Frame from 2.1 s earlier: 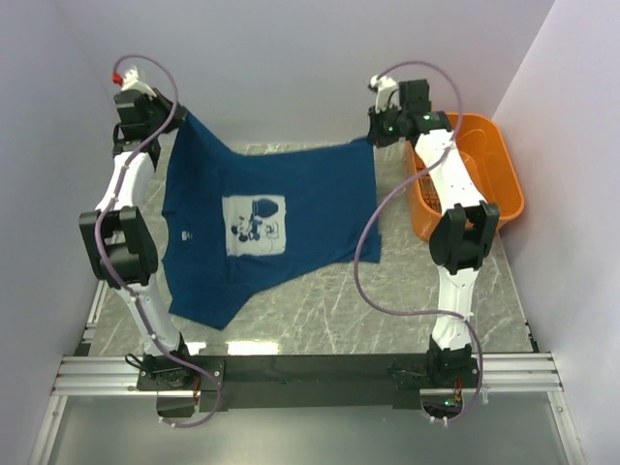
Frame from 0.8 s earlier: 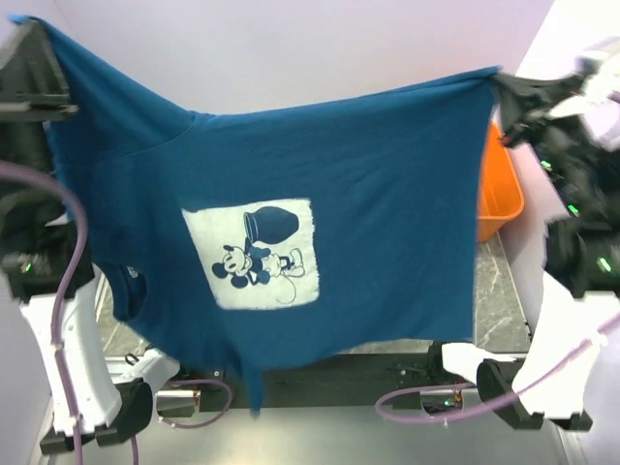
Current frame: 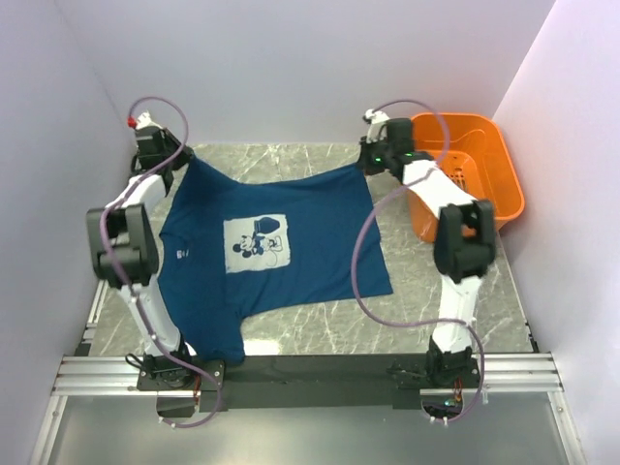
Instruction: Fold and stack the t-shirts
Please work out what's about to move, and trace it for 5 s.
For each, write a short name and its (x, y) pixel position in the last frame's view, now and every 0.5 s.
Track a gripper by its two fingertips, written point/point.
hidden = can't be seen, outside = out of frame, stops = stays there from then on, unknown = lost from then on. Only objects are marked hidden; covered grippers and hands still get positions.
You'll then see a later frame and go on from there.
robot's left gripper: (191, 149)/(191, 149) (188, 138)/(188, 138) (194, 138)/(194, 138) (189, 145)/(189, 145) (188, 150)/(188, 150) (185, 151)/(185, 151) (182, 152)/(182, 152) (180, 160)/(180, 160) (181, 167)/(181, 167) (182, 177)/(182, 177) (185, 190)/(185, 190)
robot's right gripper: (356, 166)/(356, 166) (361, 144)/(361, 144) (361, 148)/(361, 148) (362, 157)/(362, 157) (363, 162)/(363, 162) (369, 161)/(369, 161) (371, 161)/(371, 161) (371, 161)/(371, 161) (370, 162)/(370, 162) (372, 175)/(372, 175) (373, 178)/(373, 178)

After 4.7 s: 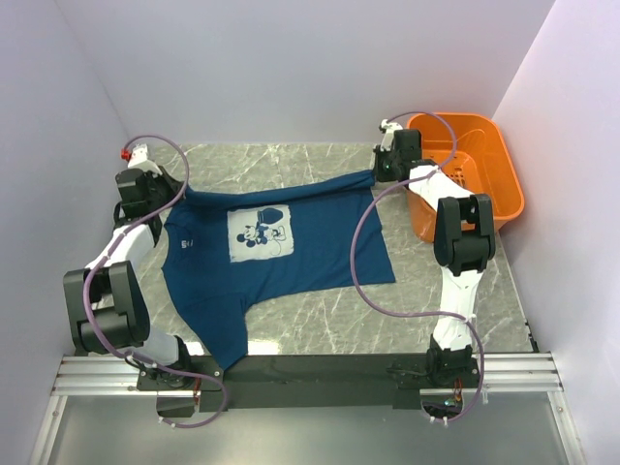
robot's left gripper: (184, 184)/(184, 184) (185, 190)/(185, 190) (184, 193)/(184, 193) (184, 195)/(184, 195) (185, 201)/(185, 201) (169, 214)/(194, 206) (182, 223)/(200, 214) (191, 214)/(207, 209) (201, 222)/(206, 220) (207, 224)/(207, 224) (212, 231)/(212, 231)
robot's right gripper: (373, 175)/(373, 175) (374, 179)/(374, 179) (376, 179)/(376, 179) (374, 181)/(382, 179) (365, 187)/(372, 184) (364, 189)/(371, 186) (362, 203)/(369, 199) (362, 214)/(369, 210) (362, 214)/(369, 210) stops

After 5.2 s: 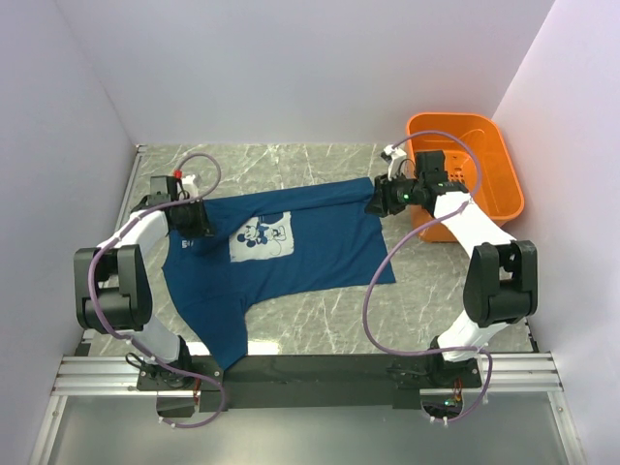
robot's left gripper: (213, 233)/(215, 233) (217, 242)/(232, 241) (203, 226)/(219, 222) (213, 231)/(222, 228) (228, 244)/(238, 242) (219, 238)/(232, 237) (228, 236)/(241, 235) (236, 236)/(238, 236) (252, 241)/(256, 242) (193, 216)/(212, 207) (181, 222)/(193, 211)

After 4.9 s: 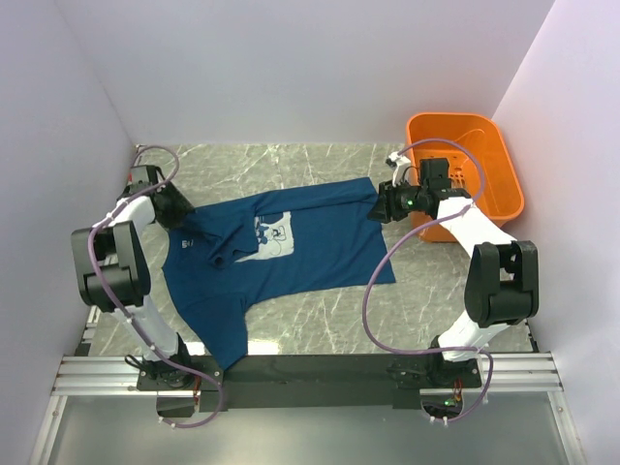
robot's left gripper: (183, 223)/(194, 212) (177, 220)/(187, 210) (178, 214)/(182, 210) (173, 206)/(173, 206) (172, 200)/(173, 199) (158, 196)/(168, 186) (163, 236)/(174, 222) (160, 241)/(171, 228) (162, 244)/(173, 231) (169, 244)/(179, 232) (180, 245)/(187, 234)
robot's right gripper: (368, 216)/(375, 213) (368, 217)/(375, 214) (368, 218)/(375, 215) (368, 219)/(375, 216) (368, 219)/(376, 216) (306, 242)/(308, 231) (243, 245)/(242, 234) (236, 250)/(234, 240) (235, 248)/(235, 245) (246, 243)/(246, 243) (250, 255)/(248, 243)

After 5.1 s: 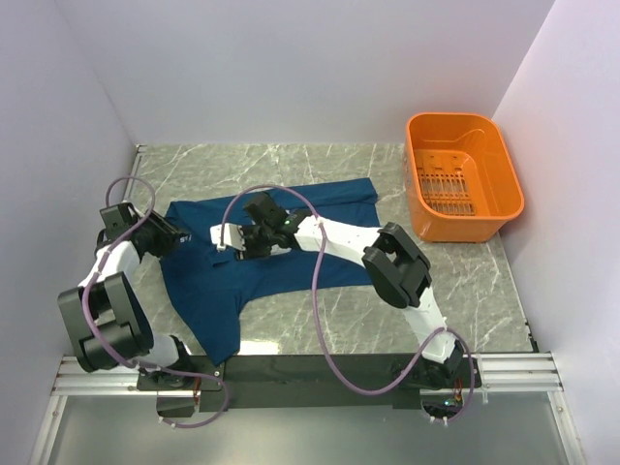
robot's left gripper: (180, 243)/(187, 232) (171, 235)/(178, 223) (170, 238)/(177, 226) (170, 239)/(177, 227) (168, 238)/(176, 226) (168, 239)/(176, 227) (170, 243)/(178, 231) (174, 243)/(181, 232) (182, 223)/(186, 215) (178, 222)/(183, 215) (183, 220)/(185, 217)
robot's right gripper: (246, 258)/(244, 246) (217, 271)/(214, 258) (217, 267)/(216, 256) (219, 267)/(217, 258) (217, 267)/(216, 261) (218, 266)/(218, 266) (217, 263)/(217, 263) (218, 262)/(217, 258) (242, 225)/(245, 217) (250, 245)/(254, 237) (253, 243)/(257, 235)

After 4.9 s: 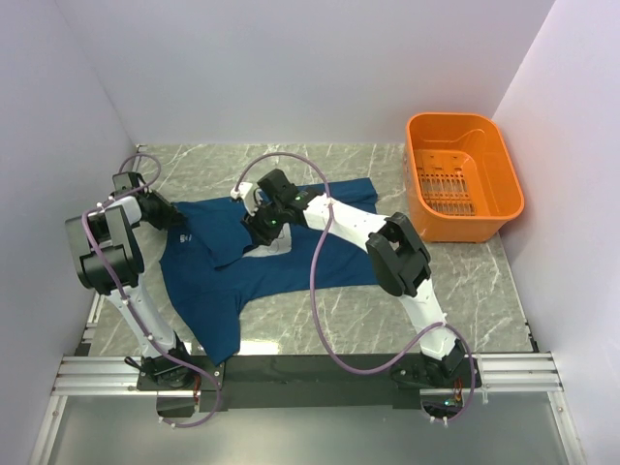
robot's left gripper: (183, 220)/(186, 216) (184, 215)/(184, 215) (184, 215)/(184, 215) (179, 214)/(179, 214) (179, 217)/(180, 216) (169, 207)/(176, 197) (167, 231)/(180, 213) (175, 279)/(184, 252) (185, 315)/(194, 293) (187, 277)/(206, 251) (133, 263)/(157, 235)
robot's right gripper: (253, 245)/(258, 237) (251, 250)/(255, 241) (252, 246)/(253, 244) (256, 245)/(256, 245) (256, 244)/(257, 241) (290, 207)/(295, 201) (352, 248)/(355, 239) (358, 282)/(359, 270) (357, 268)/(360, 257) (316, 311)/(312, 298) (246, 362)/(236, 348)

